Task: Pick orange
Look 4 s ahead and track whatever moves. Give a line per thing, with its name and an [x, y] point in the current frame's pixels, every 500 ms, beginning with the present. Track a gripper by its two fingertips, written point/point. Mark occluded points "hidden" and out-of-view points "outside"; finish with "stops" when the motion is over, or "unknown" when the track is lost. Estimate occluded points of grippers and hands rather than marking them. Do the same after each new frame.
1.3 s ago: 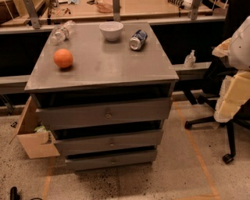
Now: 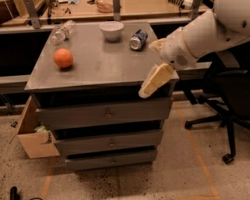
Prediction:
robot gripper: [143, 95]/[150, 46] [113, 84]/[128, 46] [96, 76]/[115, 44] [86, 70]/[106, 42] [75, 64]/[98, 39] [68, 68]/[90, 41] [61, 68]/[82, 41] [58, 66]/[72, 48] [56, 67]/[66, 52]

